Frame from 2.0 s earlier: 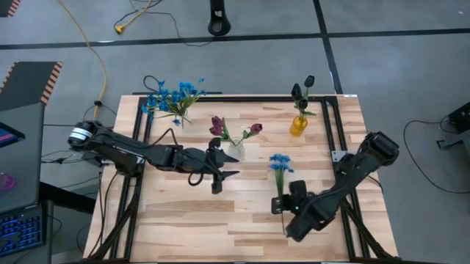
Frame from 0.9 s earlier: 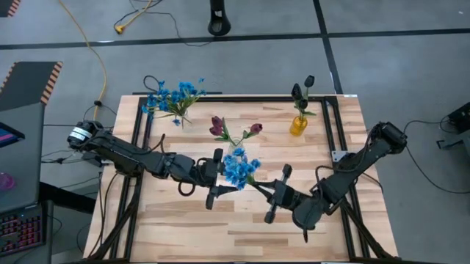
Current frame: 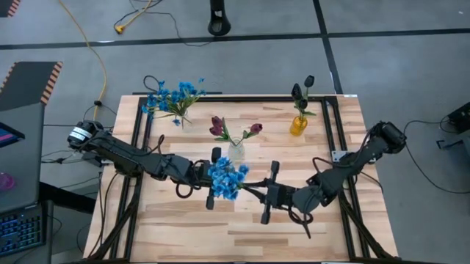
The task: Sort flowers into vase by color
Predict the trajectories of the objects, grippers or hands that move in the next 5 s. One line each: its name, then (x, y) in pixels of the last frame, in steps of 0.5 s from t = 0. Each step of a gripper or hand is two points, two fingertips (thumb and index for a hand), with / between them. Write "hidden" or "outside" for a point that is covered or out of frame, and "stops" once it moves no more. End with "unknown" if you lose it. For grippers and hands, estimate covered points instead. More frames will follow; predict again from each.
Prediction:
blue flower bunch: (230, 180) (230, 178) (226, 171) (224, 168) (224, 167) (216, 159) (197, 140) (187, 121) (189, 104) (194, 100) (191, 97)
robot's left gripper: (242, 175)/(241, 186) (242, 177)/(241, 188) (242, 175)/(241, 186) (242, 174)/(242, 180) (242, 175)/(242, 176) (238, 169)/(238, 170) (212, 139)/(213, 140) (198, 114)/(198, 115) (193, 100)/(193, 100) (196, 99)/(196, 99) (192, 97)/(192, 97)
robot's right gripper: (242, 185)/(243, 183) (243, 186)/(244, 183) (239, 179)/(239, 177) (236, 177)/(236, 175) (235, 175)/(236, 172) (238, 176)/(241, 165) (265, 162)/(267, 153) (270, 155)/(272, 149) stops

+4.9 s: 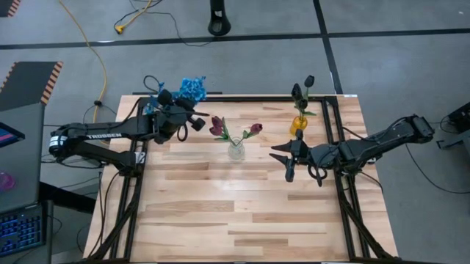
blue flower bunch: (192, 98) (187, 95) (182, 94) (179, 94) (179, 96) (180, 99) (181, 102) stops
robot's left gripper: (193, 98)/(193, 98) (189, 95)/(190, 95) (186, 96)/(186, 96) (183, 98)/(184, 99) (182, 100)/(185, 101) (182, 102)/(190, 106) (185, 100)/(193, 106) (179, 102)/(187, 109) (179, 105)/(189, 115) (169, 103)/(178, 113) (155, 100)/(164, 110)
robot's right gripper: (269, 154)/(271, 147) (269, 154)/(271, 147) (269, 154)/(271, 147) (269, 154)/(271, 147) (269, 154)/(271, 147) (269, 154)/(271, 147) (269, 154)/(271, 147) (269, 154)/(271, 147) (270, 153)/(272, 147) (274, 150)/(275, 143) (291, 138)/(293, 132)

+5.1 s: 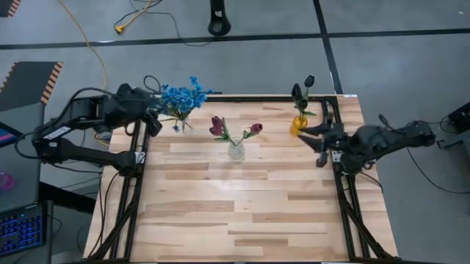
human hand: outside outside outside outside outside outside outside outside (400, 40)/(403, 45) (274, 27)/(278, 31) (206, 18)/(211, 21)
robot's left gripper: (154, 100)/(162, 109) (179, 120)/(179, 121) (175, 130)/(175, 130) (175, 138)/(175, 138) (181, 142)/(181, 142) stops
robot's right gripper: (297, 136)/(298, 129) (299, 138)/(299, 138) (291, 144)/(291, 144) (289, 144)/(289, 143) (291, 145)/(291, 144) (291, 147)/(291, 146) (289, 148)/(290, 148) (294, 148)/(294, 147) stops

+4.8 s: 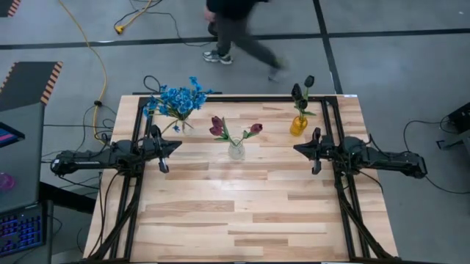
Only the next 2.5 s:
human hand: (206, 18)/(211, 21) outside (34, 12)/(40, 17) outside outside outside

